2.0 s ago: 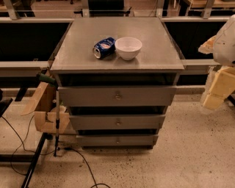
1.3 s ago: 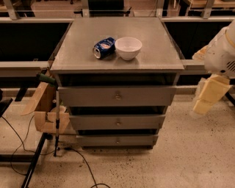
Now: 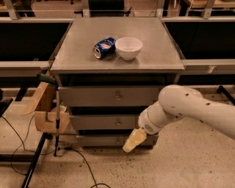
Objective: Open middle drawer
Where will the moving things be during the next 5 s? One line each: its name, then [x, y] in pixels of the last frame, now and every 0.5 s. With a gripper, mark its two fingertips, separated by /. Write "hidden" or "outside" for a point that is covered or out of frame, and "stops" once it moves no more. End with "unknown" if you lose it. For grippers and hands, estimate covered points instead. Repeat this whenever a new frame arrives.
robot gripper: [126, 150]/[140, 118] [124, 144]/[139, 114] [123, 141]/[140, 112] [120, 136]/[135, 110] [118, 131]/[131, 107] [119, 132]/[132, 109] [120, 137]/[132, 112] [119, 136]/[130, 113] [118, 136]/[129, 114] [117, 135]/[127, 114] [117, 134]/[126, 113]

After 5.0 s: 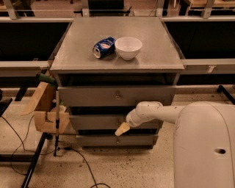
gray drawer with round knob: [117, 117] [117, 117] [117, 117] [117, 118] [117, 120] [117, 121] [117, 122] stops
robot gripper: [117, 134]/[126, 113] [116, 135]/[126, 114] [116, 136]/[125, 113] [117, 133]/[124, 114] [119, 123]/[122, 117] [119, 125]/[121, 120] [119, 127]/[121, 122] [119, 134]/[123, 121] [119, 141]/[126, 120] [122, 150]/[132, 121] [122, 151]/[132, 122]

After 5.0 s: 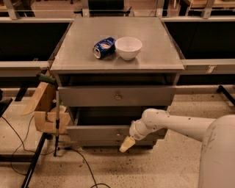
gray drawer with round knob: [117, 124] [117, 125] [117, 126] [117, 127] [117, 129] [117, 130] [117, 131] stops
robot gripper: [122, 151]/[132, 122] [123, 145]/[131, 124] [125, 140]/[130, 127] [126, 137]/[128, 130] [125, 140]/[127, 133] [125, 142]/[127, 135] [125, 145]/[127, 138] [124, 157]/[129, 135] [125, 168]/[132, 135] [125, 159]/[131, 136] [126, 151]/[131, 137]

